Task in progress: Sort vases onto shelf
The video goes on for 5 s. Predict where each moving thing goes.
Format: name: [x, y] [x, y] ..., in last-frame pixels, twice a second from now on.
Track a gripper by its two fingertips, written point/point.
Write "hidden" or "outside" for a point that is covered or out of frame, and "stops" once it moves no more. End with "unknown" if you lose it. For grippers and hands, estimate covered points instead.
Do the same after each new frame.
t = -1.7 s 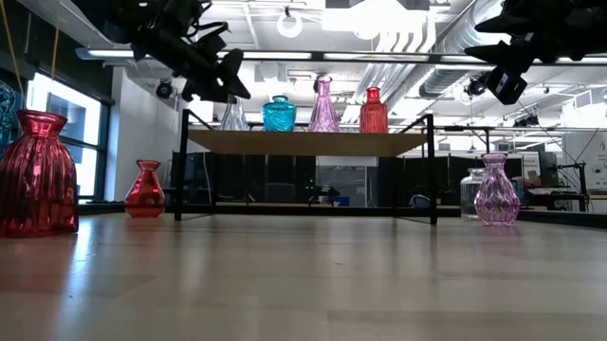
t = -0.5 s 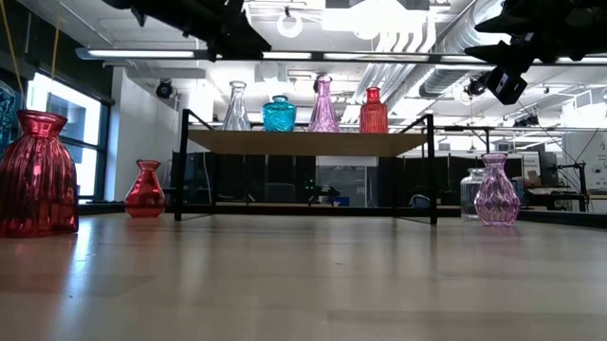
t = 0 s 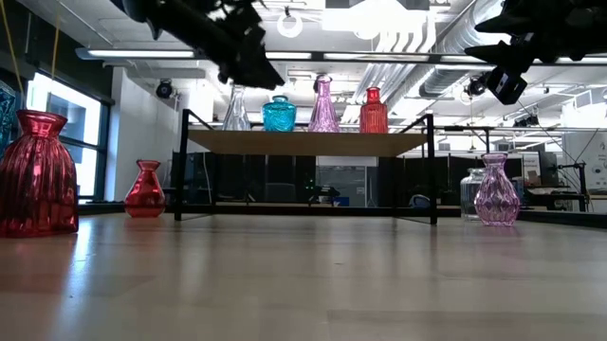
robot's left gripper: [276, 89]/[284, 86] [283, 105]/[293, 103] [285, 105]/[295, 103] [267, 61]/[276, 56] [215, 56]/[220, 51] [179, 62]/[174, 50] [126, 80]/[120, 60] [76, 103]/[74, 84] [56, 126]/[51, 115] [48, 145]/[42, 138] [47, 143]/[46, 142]

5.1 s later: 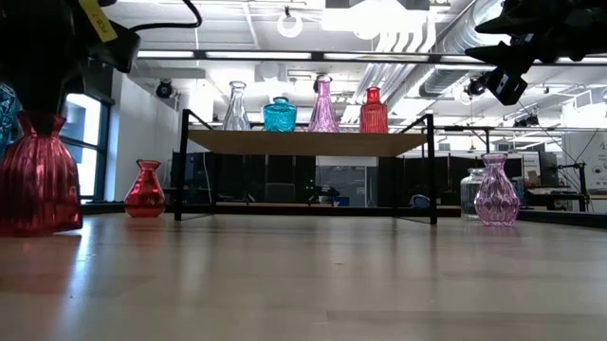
red ribbed glass vase: [39, 177] [52, 166] [79, 100] [103, 62] [114, 47] [176, 34] [223, 37] [241, 43] [244, 53] [260, 33] [290, 33]
robot's left gripper: [46, 141]/[45, 141] [55, 124]/[55, 123] [78, 62]/[77, 60] [97, 21]/[96, 19] [100, 10]/[99, 8] outside [204, 5]/[204, 3] [221, 20]/[221, 18] [225, 32]/[225, 30] [236, 8]/[236, 6] outside
robot's right gripper: [475, 33]/[468, 51] [475, 33]/[468, 51] [475, 33]/[468, 51] [453, 51]/[453, 68] [441, 38]/[439, 55] [416, 19]/[413, 36] outside/[382, 15] [372, 16]/[371, 31] [371, 28]/[371, 43] outside/[371, 41] [371, 15]/[373, 60]

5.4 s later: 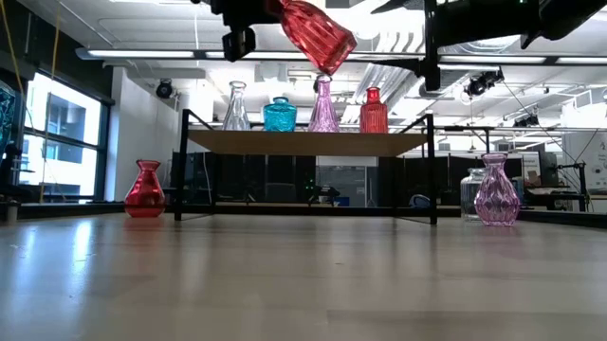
red ribbed glass vase: [315, 32] [316, 31] [318, 29] [310, 43] [303, 57] [304, 57] [304, 57] [314, 55] [329, 49] [365, 42] [414, 32]
robot's left gripper: [287, 17]/[287, 15] outside [292, 9]/[292, 7] [282, 19]/[282, 17] [281, 35]/[282, 34] [283, 36]/[283, 34] [286, 34]/[286, 33] [288, 36]/[289, 28] [283, 30]/[285, 18] [277, 7]/outside [277, 8]/outside
robot's right gripper: [371, 16]/[374, 59] outside/[371, 43] outside/[369, 35] outside/[338, 36] [290, 16]/[308, 49] [286, 40]/[306, 66] [289, 45]/[303, 61] [291, 47]/[305, 64] [302, 44]/[316, 62] [352, 15]/[365, 27] [411, 14]/[426, 24]

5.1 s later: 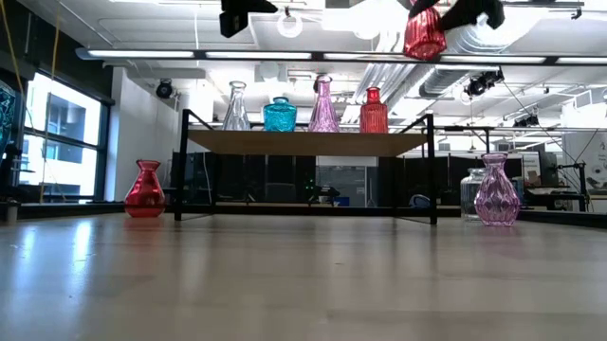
red ribbed glass vase: [424, 30] [408, 58] [398, 87] [387, 105] [384, 104] [385, 109] [386, 114] [385, 114] [384, 114] stops
robot's left gripper: [277, 9]/outside [277, 9]/outside [277, 9]/outside [277, 10]/outside [233, 32]/[234, 23] [205, 44]/[205, 35] [206, 50]/[207, 42] stops
robot's right gripper: [410, 18]/[425, 30] [393, 47]/[411, 55] [385, 75]/[404, 83] [373, 95]/[392, 102] [367, 93]/[386, 100] [366, 101]/[384, 107] [368, 104]/[387, 109] [368, 103]/[387, 109] [371, 106]/[389, 113] [365, 107]/[384, 114] [363, 107]/[387, 115]

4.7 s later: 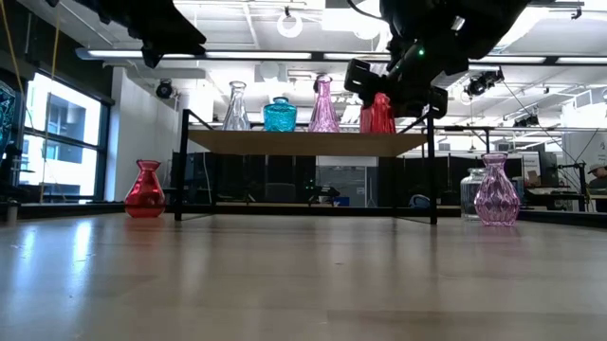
robot's right gripper: [364, 107]/[386, 115] [363, 106]/[387, 115] [368, 88]/[392, 96] [371, 55]/[394, 66] [362, 89]/[385, 99] [357, 105]/[380, 114] [351, 100]/[373, 111] [353, 68]/[374, 85] [420, 79]/[443, 98] [480, 112]/[509, 123] [496, 136]/[527, 140]

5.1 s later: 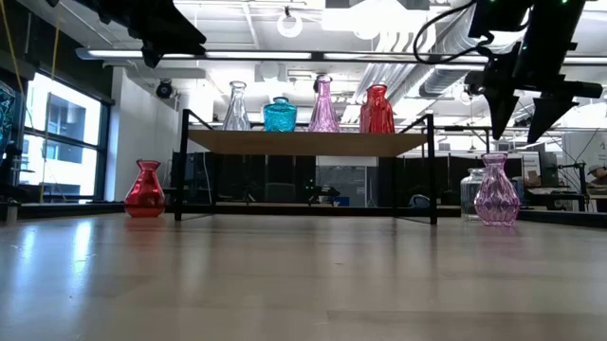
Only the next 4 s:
pink faceted glass vase: [496, 192] [496, 192] [496, 192] [498, 192] [500, 192] [502, 188] [503, 178] [477, 149] [412, 103]
robot's right gripper: [496, 139]/[527, 142] [495, 150]/[526, 150] [494, 158]/[519, 157] [495, 162]/[509, 162] [503, 162]/[504, 162] [512, 155]/[512, 155] [512, 143]/[512, 143] [487, 113]/[487, 113] [418, 68]/[418, 68]

